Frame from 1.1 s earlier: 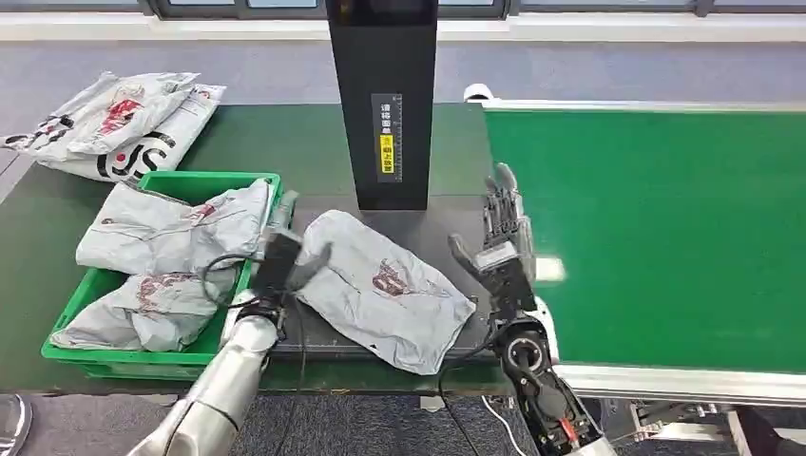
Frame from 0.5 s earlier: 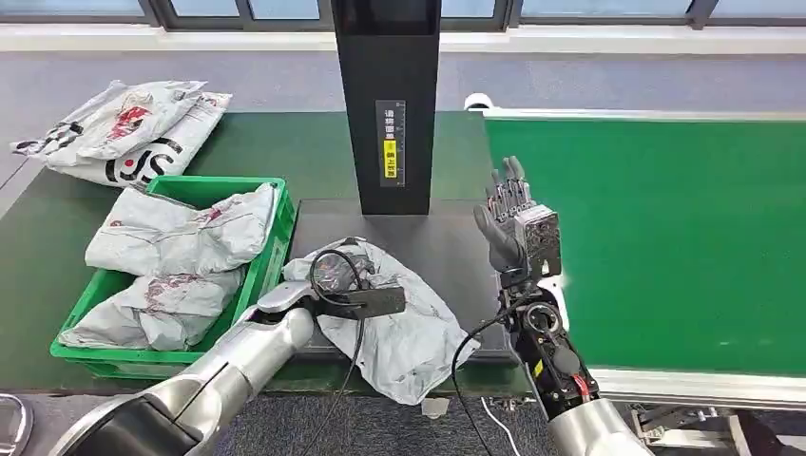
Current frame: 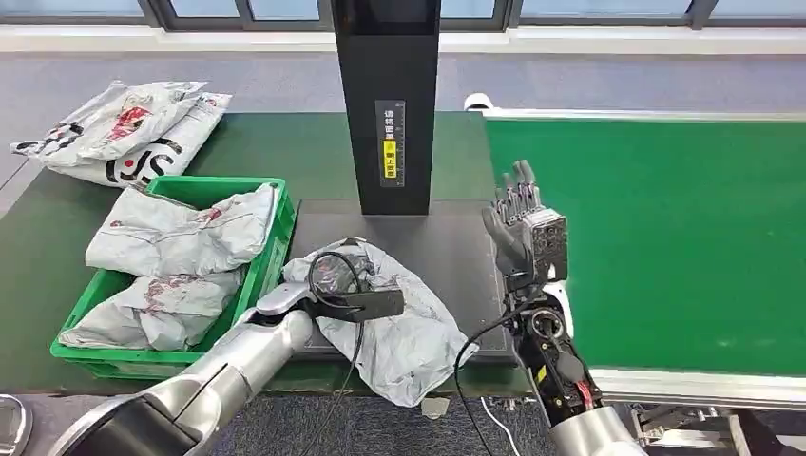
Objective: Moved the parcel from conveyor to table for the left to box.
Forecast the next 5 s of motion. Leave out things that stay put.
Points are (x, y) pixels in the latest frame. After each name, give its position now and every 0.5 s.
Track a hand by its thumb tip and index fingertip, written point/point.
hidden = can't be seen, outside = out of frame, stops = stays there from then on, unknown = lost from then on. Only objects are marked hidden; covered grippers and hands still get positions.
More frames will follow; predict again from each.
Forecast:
grey plastic parcel with red print: (382, 320) (342, 263) (303, 206) (229, 189) (127, 225) (123, 226) (127, 225) stops
left robot hand: (374, 271)/(354, 241) (336, 229)/(318, 197) (298, 187)/(282, 154) (224, 177)/(206, 147) (118, 208)/(94, 184) (108, 209)/(79, 178) (96, 199)/(52, 159) (103, 177)/(48, 136) (161, 177)/(106, 134) (244, 193)/(191, 146) (328, 209)/(276, 158)
right robot hand: (485, 209)/(499, 184) (493, 212)/(507, 188) (501, 215)/(516, 192) (503, 222)/(520, 199) (496, 234)/(516, 210) (497, 239)/(517, 213) (503, 241)/(521, 215) (506, 232)/(523, 207) (490, 224)/(512, 196) (464, 219)/(494, 185) (438, 215)/(477, 175)

